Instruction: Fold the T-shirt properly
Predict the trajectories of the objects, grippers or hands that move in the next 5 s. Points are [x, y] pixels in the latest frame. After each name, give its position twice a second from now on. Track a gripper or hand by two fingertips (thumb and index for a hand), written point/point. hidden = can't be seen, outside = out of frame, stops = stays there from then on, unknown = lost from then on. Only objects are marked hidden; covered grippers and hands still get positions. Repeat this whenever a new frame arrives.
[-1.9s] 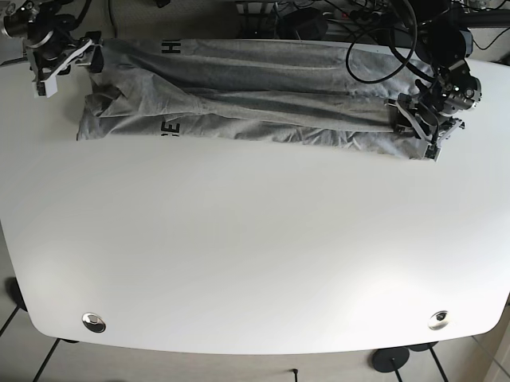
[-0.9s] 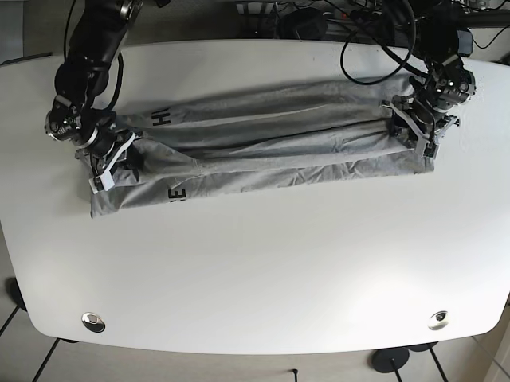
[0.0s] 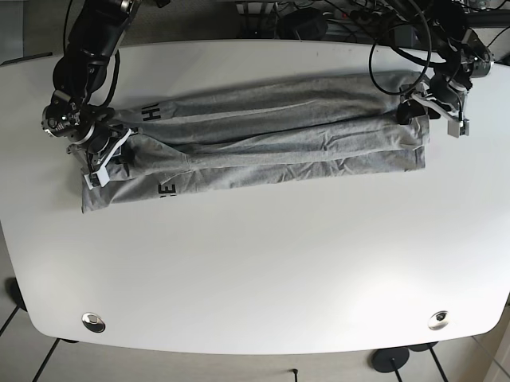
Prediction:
gray T-shirt with black lettering: [253, 138] [252, 139] [227, 143] [203, 146] [197, 146] [196, 145] [196, 144] [196, 144] [184, 147] [186, 157] [205, 157]
robot's left gripper: [430, 120]/[405, 124] [396, 128]/[394, 128] [309, 146]/[306, 145] [239, 160]/[236, 158] [216, 167]/[197, 155] [210, 192]/[190, 176] [283, 158]/[282, 158] [300, 142]/[299, 142] [299, 142]/[298, 142] [270, 144]/[270, 144] [264, 141]/[264, 141]
robot's right gripper: [126, 158]/[122, 159] [125, 158]/[122, 158] [125, 158]/[122, 158] [125, 156]/[122, 157] [126, 155]/[122, 155] [128, 155]/[124, 156] [72, 170]/[45, 156] [111, 165]/[90, 153] [117, 163]/[114, 162] [161, 177]/[157, 179] [232, 170]/[222, 180]

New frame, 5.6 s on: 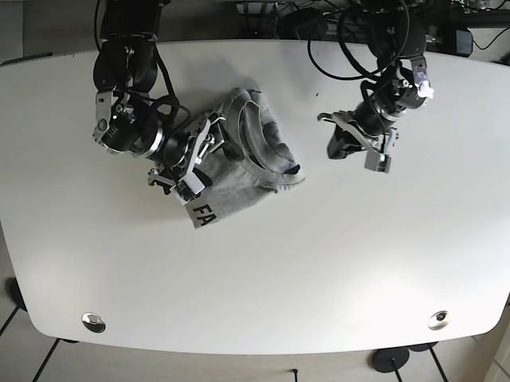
gray T-shirt with black lettering: [228, 158] [228, 158] [228, 158] [240, 176] [250, 181] [258, 183] [334, 191] [467, 151] [496, 141] stops
robot's left gripper: [337, 162]/[337, 162] [258, 152]/[258, 152] [224, 111]/[224, 111] [282, 176]/[282, 175] [297, 205]/[297, 205] [296, 235]/[267, 230] [311, 199]/[279, 191] outside/[488, 148] [484, 205]/[457, 195] [398, 207]/[364, 200] [373, 88]/[337, 85]
robot's right gripper: [239, 162]/[210, 184] [202, 235]/[197, 237] [210, 238]/[205, 240] [185, 197]/[180, 199] [191, 152]/[186, 154] [203, 148]/[199, 151] [169, 167]/[164, 169] [166, 164]/[161, 167] [160, 171]/[154, 173] [107, 166]/[101, 167] [110, 90]/[105, 90]

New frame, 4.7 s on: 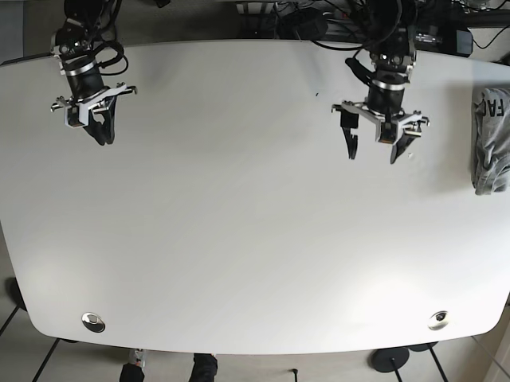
gray T-shirt with black lettering: [496, 141] [496, 141] [496, 141] [496, 141] [496, 141] [485, 163] [418, 277] [344, 360] hidden hidden hidden
peach T-shirt with yellow emoji: hidden hidden hidden hidden [236, 191] [233, 173] stops
hand on the left: outside outside outside outside [234, 312]/[224, 288] outside [272, 372]/[269, 360] [273, 346]/[268, 337] outside outside outside
hand on the right: outside outside outside outside [429, 344]/[435, 338] [479, 216]/[488, 210] [433, 283]/[443, 282] outside outside outside outside
robot's left gripper: [390, 164]/[355, 160] [364, 43]/[329, 40] outside outside outside outside [387, 26]/[350, 23] [363, 93]/[326, 92] [357, 122]/[320, 119] [360, 121]/[323, 118] [361, 128]/[323, 125]
robot's right gripper: [108, 143]/[102, 144] [111, 54]/[106, 54] outside [164, 0]/[160, 0] outside outside outside [88, 83]/[82, 82] [117, 181]/[92, 180] [148, 182]/[128, 183] [177, 180]/[159, 181]

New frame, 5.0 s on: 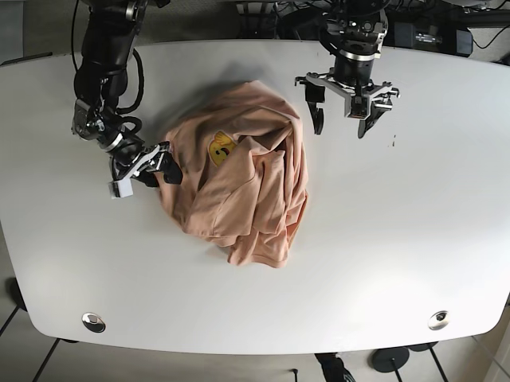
peach T-shirt with yellow emoji: [237, 173] [237, 176] [185, 185] [175, 185] [180, 186] [188, 188] [243, 228] [247, 346] [242, 267] [237, 188] [235, 140]
robot's left gripper: [361, 128]/[323, 125] [351, 129]/[313, 123] [352, 166]/[314, 161] [330, 220]/[298, 217] [283, 222]/[265, 218] [336, 235]/[335, 235] [398, 293]/[397, 293] outside [447, 193]/[446, 193] [447, 147]/[447, 147] [437, 149]/[413, 154]
robot's right gripper: [177, 180]/[159, 181] [151, 199]/[149, 200] [66, 198]/[63, 199] [46, 176]/[44, 176] [49, 176]/[47, 176] [51, 185]/[48, 185] [66, 262]/[63, 262] [40, 374]/[37, 374] [81, 164]/[79, 163] [95, 123]/[93, 122] [108, 129]/[81, 125]

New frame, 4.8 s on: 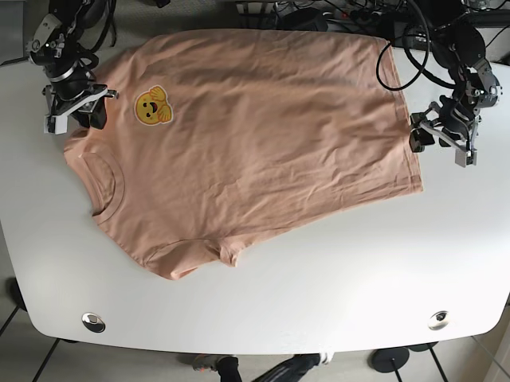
peach T-shirt with yellow emoji: [234, 140] [237, 141] [239, 141] [246, 142] [255, 140] [256, 137] [247, 135] [244, 134] [243, 134] [247, 135] [257, 133]
robot's left gripper: [444, 150]/[418, 154] [404, 151]/[383, 156] [399, 160]/[397, 161] [425, 183]/[423, 183] [428, 185]/[426, 186] [417, 186]/[414, 186] [405, 250]/[402, 250] [410, 191]/[387, 188] [396, 176]/[372, 171] [409, 183]/[385, 178] [440, 189]/[417, 183]
robot's right gripper: [99, 128]/[89, 126] [96, 164]/[64, 159] [102, 237]/[78, 227] [130, 232]/[106, 223] [149, 227]/[146, 226] [130, 183]/[128, 183] [105, 222]/[103, 222] [116, 210]/[115, 210] [121, 203]/[119, 204] stops

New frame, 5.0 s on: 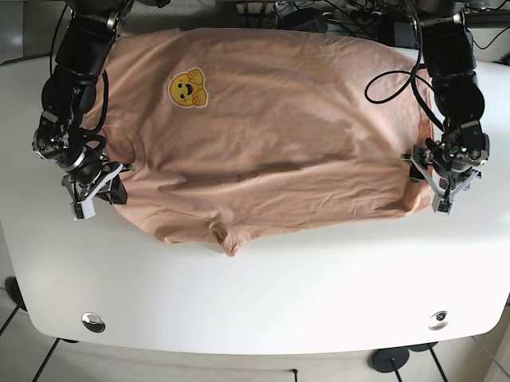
peach T-shirt with yellow emoji: [257, 133] [258, 133] [259, 133] [260, 131] [252, 132] [250, 298] [251, 298] [258, 229] [258, 198] [248, 192] [245, 191]
robot's left gripper: [440, 189]/[417, 183] [474, 178]/[453, 178] [432, 171]/[415, 174] [422, 193]/[422, 193] [410, 234]/[410, 234] outside [436, 305]/[436, 305] [424, 171]/[424, 171] [440, 181]/[413, 172] [425, 187]/[398, 176] [395, 169]/[385, 165]
robot's right gripper: [122, 202]/[120, 203] [121, 202]/[120, 203] [121, 202]/[120, 203] [115, 196]/[113, 196] [110, 212]/[109, 212] outside [81, 290]/[80, 290] [95, 148]/[93, 148] [104, 124]/[102, 125] [85, 132]/[55, 129] [116, 129]/[96, 130]

